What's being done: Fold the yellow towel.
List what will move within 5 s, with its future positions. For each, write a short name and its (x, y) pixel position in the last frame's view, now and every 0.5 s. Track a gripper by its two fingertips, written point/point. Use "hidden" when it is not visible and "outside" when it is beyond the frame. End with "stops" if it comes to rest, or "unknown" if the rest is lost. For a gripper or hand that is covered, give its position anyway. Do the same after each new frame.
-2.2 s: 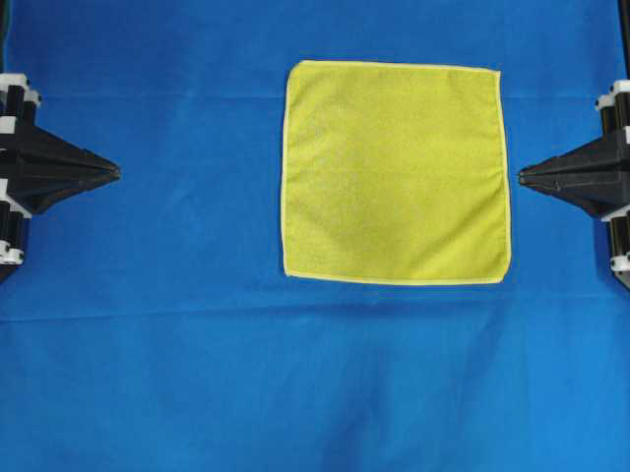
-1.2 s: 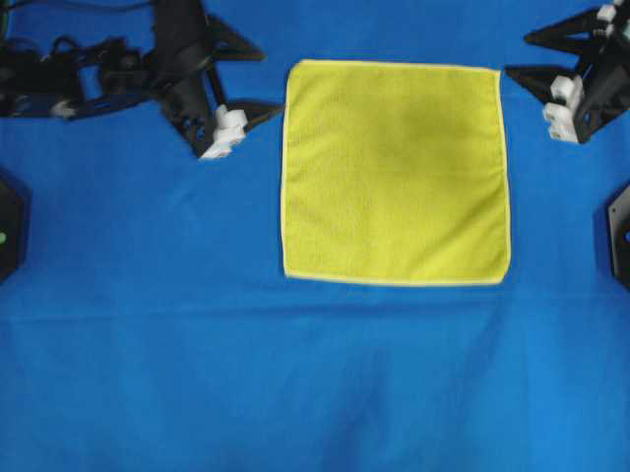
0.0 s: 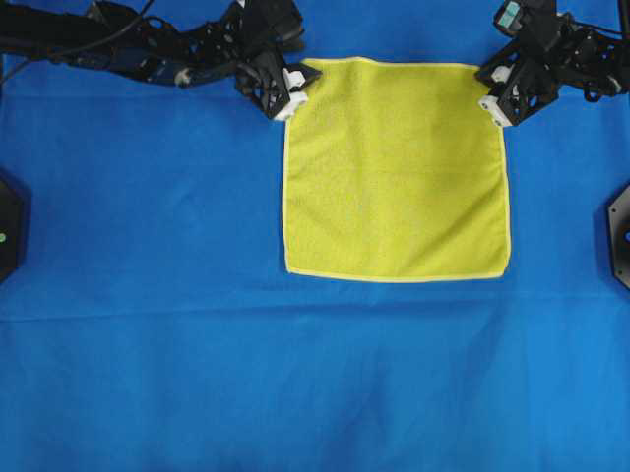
yellow towel: (396, 172) (397, 171) (400, 168) (400, 198) (401, 216) (400, 223) stops
left gripper: (304, 45)/(321, 74) (311, 72)/(314, 76) (312, 65)/(315, 69) (311, 150)/(312, 155) (313, 218)/(312, 223) (313, 242)/(311, 255) (312, 224)/(307, 257) (308, 185)/(304, 226) (309, 162)/(307, 191) (309, 164)/(306, 182) (311, 166)/(311, 171)
right gripper: (478, 71)/(475, 76) (485, 65)/(483, 69) (493, 60)/(491, 64) (500, 141)/(498, 145) (500, 208)/(499, 212) (501, 237)/(498, 249) (509, 220)/(499, 248) (512, 180)/(499, 208) (510, 148)/(496, 172) (498, 158)/(489, 175) (491, 171)/(489, 176)

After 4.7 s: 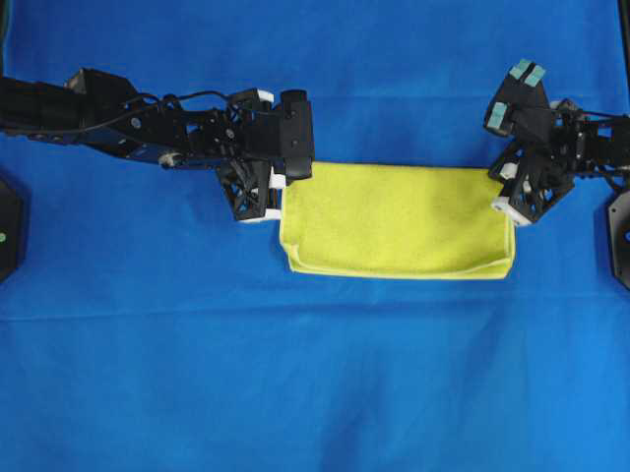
yellow towel: (398, 220) (398, 222) (405, 203) (401, 193) (395, 170) (378, 145) (386, 142) (407, 152) (394, 160) (382, 167) (373, 171)
left gripper: (307, 165)/(307, 171) (315, 166)/(315, 171) (304, 162)/(304, 167) (289, 176)/(289, 181) (312, 217)/(312, 222) (343, 243)/(343, 248) (385, 251)/(385, 257) (418, 257)/(417, 263) (386, 262)/(385, 267) (355, 266)/(354, 272) (337, 265)/(331, 287)
right gripper: (490, 170)/(488, 175) (491, 171)/(490, 176) (514, 146)/(512, 151) (510, 136)/(509, 140) (467, 70)/(465, 74) (397, 20)/(395, 24) (381, 10)/(379, 15) (397, 17)/(395, 21) (371, 29)/(369, 34) (346, 42)/(344, 46) (352, 27)/(345, 40)

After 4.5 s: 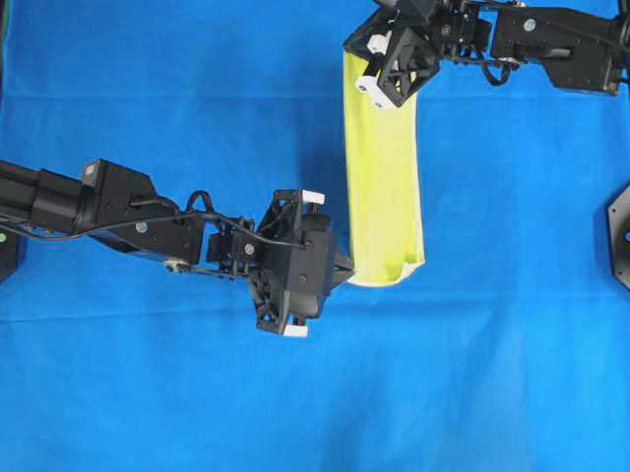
yellow towel: (382, 167) (373, 171) (365, 175) stops
left gripper: (354, 266)/(353, 272) (337, 265)/(331, 287) (319, 264)/(309, 301) (275, 235)/(267, 280) (208, 183)/(207, 229) (184, 166)/(185, 209) (195, 154)/(198, 198) (235, 120)/(243, 158) (275, 85)/(287, 118) (306, 59)/(321, 86) (312, 71)/(315, 76)
right gripper: (345, 42)/(344, 46) (353, 27)/(345, 40) (360, 11)/(347, 35) (404, 27)/(390, 55) (480, 78)/(468, 110) (484, 104)/(475, 133) (477, 92)/(466, 120) (452, 83)/(441, 106) (426, 73)/(417, 92) (403, 69)/(396, 80) (402, 69)/(400, 74)

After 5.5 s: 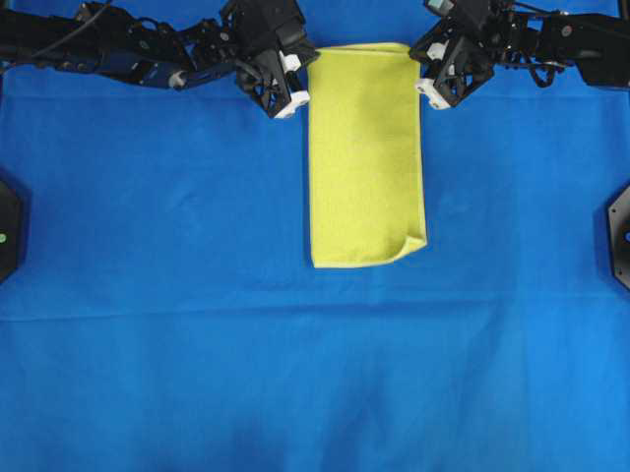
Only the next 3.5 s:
yellow towel: (365, 154) (362, 145) (363, 163) (362, 180) (361, 196) stops
left gripper: (317, 51)/(319, 56) (316, 42)/(317, 47) (313, 87)/(314, 92) (311, 154)/(311, 159) (308, 221)/(308, 226) (285, 229)/(285, 240) (258, 223)/(257, 240) (236, 218)/(235, 241)
right gripper: (411, 49)/(409, 54) (414, 49)/(412, 53) (422, 85)/(420, 89) (416, 144)/(414, 148) (411, 202)/(409, 207) (425, 193)/(420, 207) (445, 168)/(435, 194) (461, 148)/(447, 183)

